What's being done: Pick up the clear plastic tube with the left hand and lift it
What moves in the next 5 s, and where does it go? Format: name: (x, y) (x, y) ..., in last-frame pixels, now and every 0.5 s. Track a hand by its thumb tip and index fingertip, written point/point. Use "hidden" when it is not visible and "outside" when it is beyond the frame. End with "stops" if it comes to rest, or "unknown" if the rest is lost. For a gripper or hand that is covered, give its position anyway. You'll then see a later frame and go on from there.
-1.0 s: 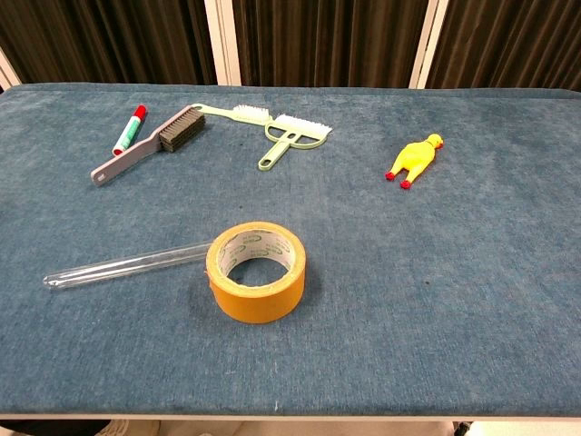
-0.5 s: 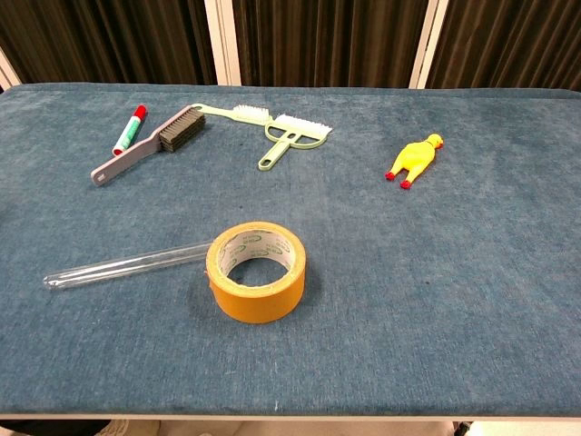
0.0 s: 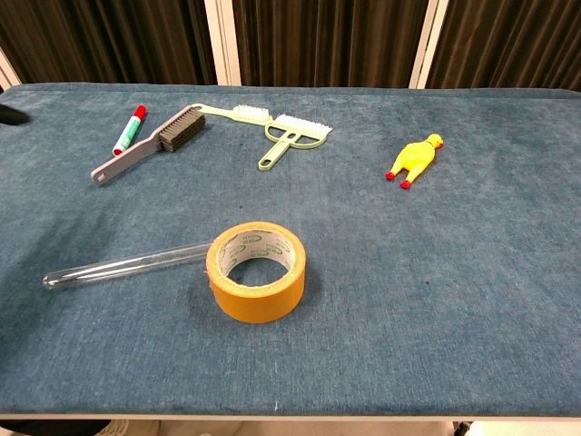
clear plastic tube with white stopper: (140, 263) (140, 263) (140, 263) (140, 263) (140, 262) (141, 258) (140, 259) (137, 254) (128, 233) (109, 187) (88, 129)
left robot hand: (0, 213)/(31, 118) (125, 278)/(169, 184) (130, 270)/(162, 206) (115, 276)/(141, 226) (110, 280)/(130, 240) (113, 274)/(126, 247) (114, 274)/(122, 257) (116, 264)/(124, 249) (101, 237)/(110, 224) (80, 180)/(93, 169) (75, 123)/(92, 110)

